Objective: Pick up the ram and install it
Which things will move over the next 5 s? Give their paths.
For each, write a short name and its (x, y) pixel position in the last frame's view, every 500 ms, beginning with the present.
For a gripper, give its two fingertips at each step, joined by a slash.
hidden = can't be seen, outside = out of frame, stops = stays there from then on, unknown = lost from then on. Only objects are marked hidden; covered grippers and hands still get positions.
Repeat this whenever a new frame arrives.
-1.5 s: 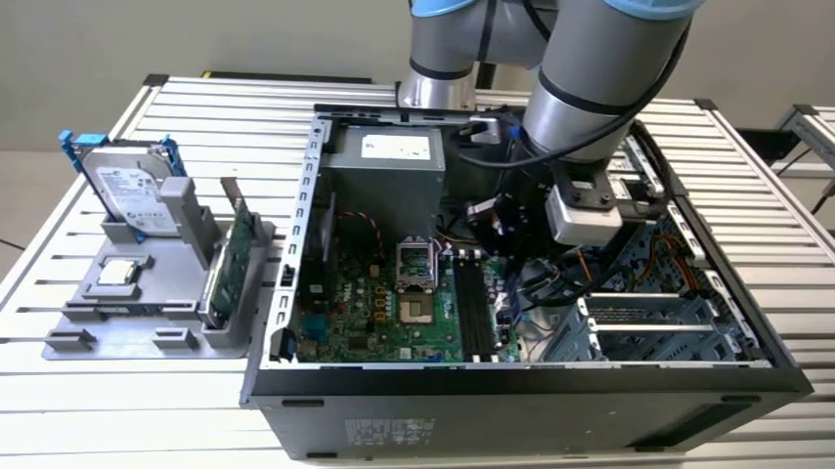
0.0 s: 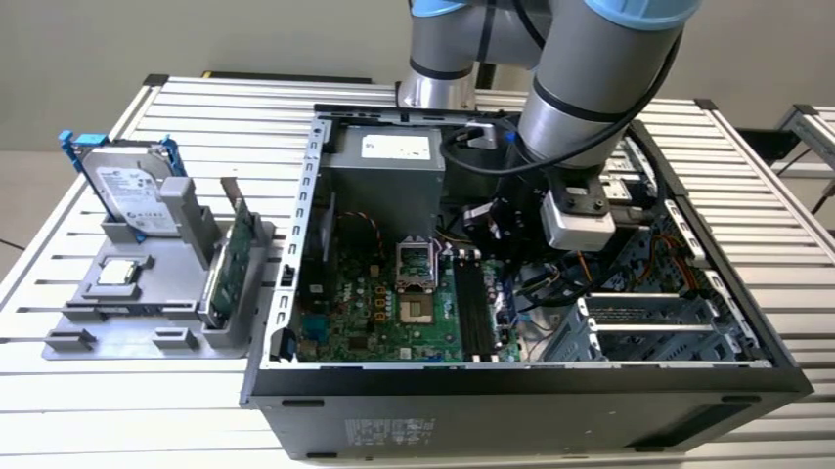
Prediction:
RAM stick: (506, 285) (504, 287) (503, 289) (501, 290) (500, 292) (499, 293) (498, 294) (497, 296) stops
gripper: (504, 277)/(504, 277) (502, 278)/(502, 278) (500, 280)/(500, 280) (499, 282)/(499, 282) (497, 284)/(497, 284) (496, 285)/(496, 285) (495, 285)/(495, 285) (495, 287)/(495, 287) (493, 288)/(493, 288) stops

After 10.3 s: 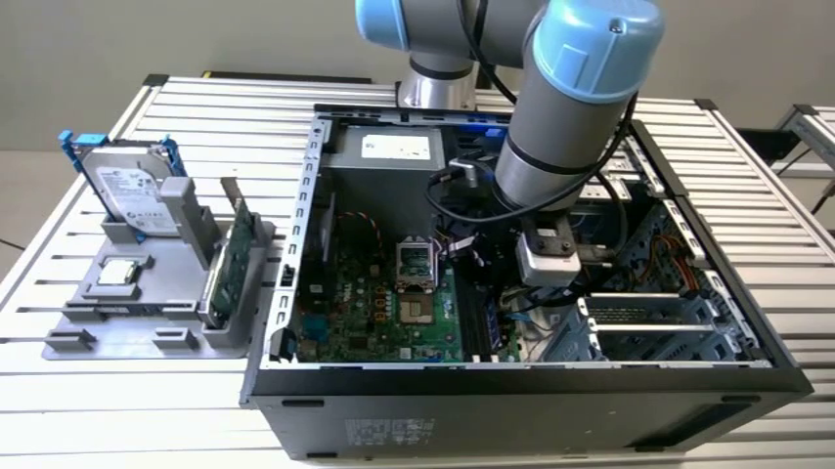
gripper: (489, 300)/(489, 300) (488, 300)/(488, 300) (488, 301)/(488, 301) (488, 301)/(488, 301) (488, 301)/(488, 301) (488, 302)/(488, 302) (488, 302)/(488, 302) (455, 294)/(525, 297) stops

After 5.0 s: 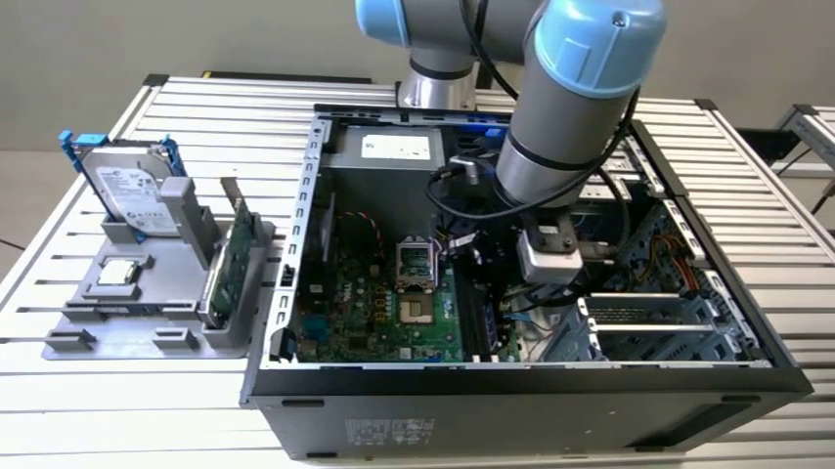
gripper: (456, 290)/(527, 293) (457, 287)/(529, 290) (458, 284)/(531, 286) (458, 280)/(532, 283) (460, 276)/(534, 279) (460, 272)/(535, 275) (495, 281)/(495, 281) stops

